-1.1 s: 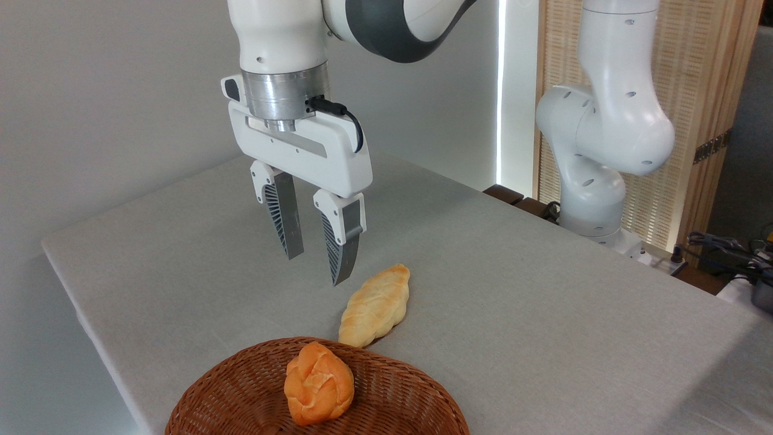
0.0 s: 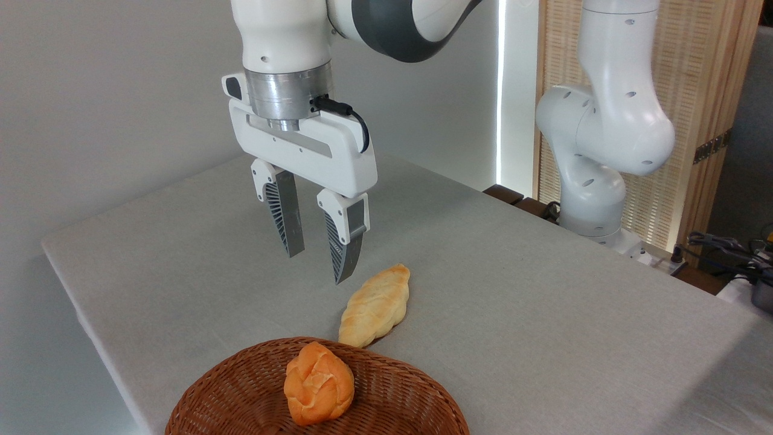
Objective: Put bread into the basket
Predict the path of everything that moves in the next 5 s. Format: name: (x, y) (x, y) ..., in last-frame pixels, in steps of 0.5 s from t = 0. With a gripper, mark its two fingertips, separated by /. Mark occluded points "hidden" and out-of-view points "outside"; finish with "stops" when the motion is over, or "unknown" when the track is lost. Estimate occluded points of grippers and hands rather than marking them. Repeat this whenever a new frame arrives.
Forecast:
long pale braided bread: (376, 307) (376, 307) (376, 307) (375, 307) (373, 306) (367, 302) (363, 303) (360, 301) (356, 299) (345, 290) (324, 281)
robot gripper: (297, 254)/(342, 282) (299, 254)/(344, 282) (324, 263)/(370, 289) (346, 277)/(394, 299) (355, 290)/(403, 308) (352, 295)/(398, 312) (352, 293)/(392, 308) (355, 290)/(385, 303) (352, 288)/(382, 301) (343, 278)/(370, 292) (325, 268)/(349, 282)

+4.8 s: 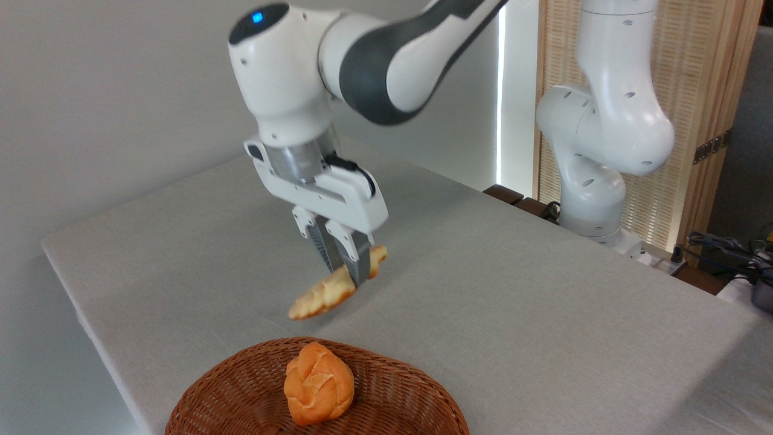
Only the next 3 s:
long pale braided bread: (338, 285) (303, 274) (276, 309) (265, 340) (262, 377) (257, 387) (258, 389)
robot gripper: (338, 272)/(362, 286) (306, 261)/(330, 275) (279, 296)/(311, 311) (263, 305)/(311, 330) (256, 304)/(314, 334) (260, 294)/(318, 324) (292, 257)/(347, 283)

